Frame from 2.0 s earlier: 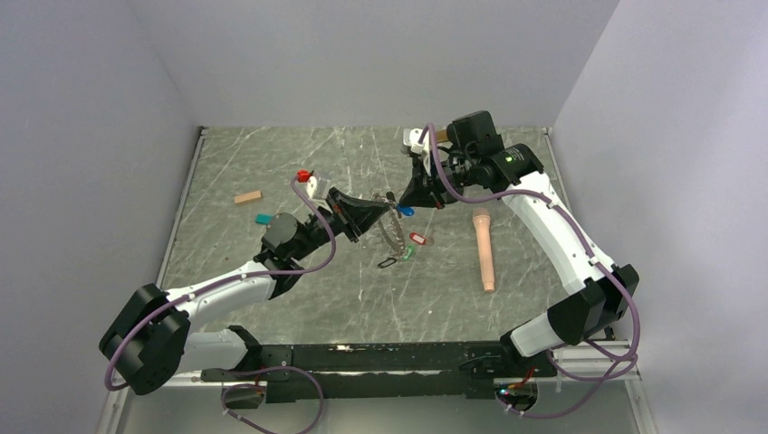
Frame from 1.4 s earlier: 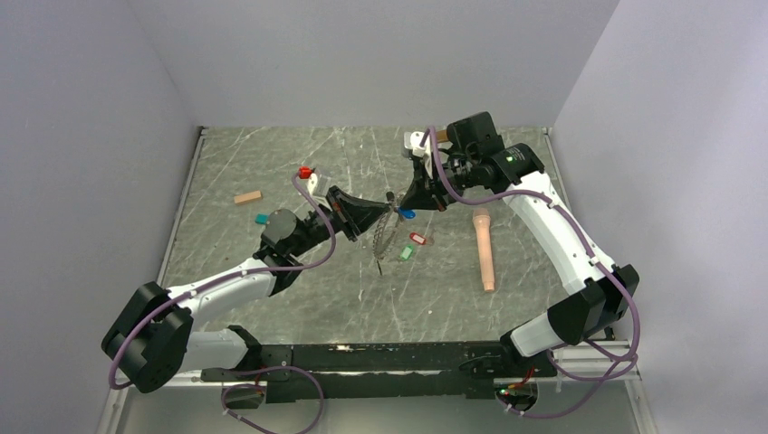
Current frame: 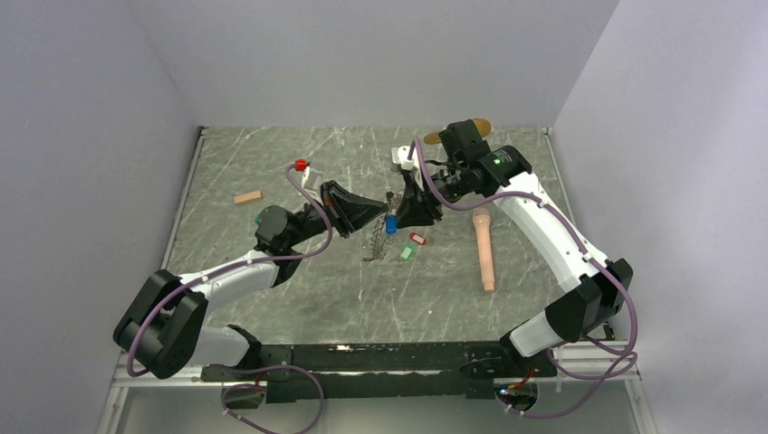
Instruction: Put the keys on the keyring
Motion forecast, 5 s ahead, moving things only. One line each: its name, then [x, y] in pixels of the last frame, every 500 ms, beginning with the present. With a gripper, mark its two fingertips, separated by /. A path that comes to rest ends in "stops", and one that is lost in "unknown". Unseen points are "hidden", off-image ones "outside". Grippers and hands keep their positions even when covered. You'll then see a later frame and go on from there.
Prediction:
large metal keyring: [378, 234] [380, 238] [383, 241] [385, 242] [387, 242] [386, 244] [387, 246] [388, 251] [391, 251] [393, 250] [378, 252]
key with blue tag: [391, 223] [391, 225] [391, 227] [394, 227] [397, 228] [398, 231] [398, 234] [399, 239] [397, 240] [392, 240] [366, 250]
black and white key tag: [368, 259] [376, 272] [376, 275] [378, 273] [380, 269] [377, 271] [381, 273] [379, 276] [386, 275] [393, 274] [381, 277]
robot's left gripper: [387, 206]/[387, 206] [387, 211]/[387, 211] [388, 211]/[388, 211] [385, 210]/[386, 213] [380, 206]/[384, 218] [385, 213]/[389, 224] [391, 215]/[393, 221] [396, 221]/[396, 223] [394, 221]/[395, 223] [331, 220]/[340, 228] [309, 226]/[319, 235]
robot's right gripper: [396, 225]/[396, 218] [401, 214]/[400, 206] [390, 213]/[390, 210] [389, 210]/[389, 210] [395, 215]/[395, 215] [397, 217]/[397, 217] [399, 220]/[399, 220] [400, 226]/[400, 226] [402, 224]/[402, 224] [392, 225]/[392, 225] [354, 237]/[354, 237]

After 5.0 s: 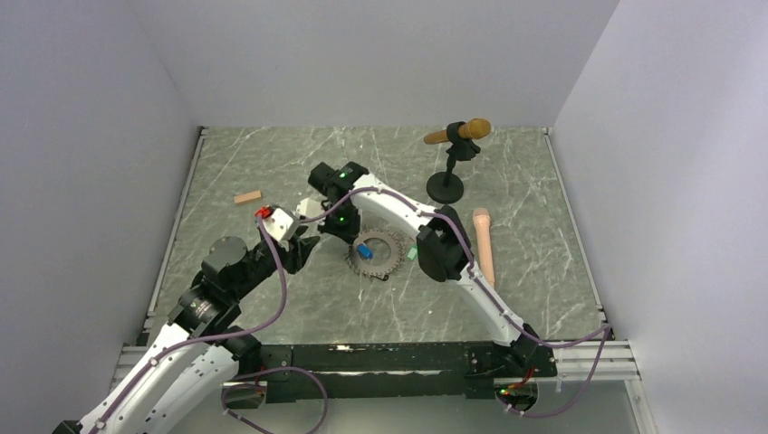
robot's left gripper: [307, 227]/[318, 236] [304, 231]/[315, 239] [308, 233]/[325, 244] [322, 233]/[331, 235] [333, 229]/[342, 233] [332, 235]/[340, 239] stops
robot's right gripper: [351, 242]/[351, 242] [334, 239]/[334, 235] [348, 232]/[349, 223] [367, 240]/[366, 232] [368, 238]/[367, 230] [371, 239]/[370, 231] [374, 238]/[374, 232] [376, 239]/[376, 233] [376, 240]/[376, 233] [375, 250]/[373, 241] [378, 250]/[374, 240]

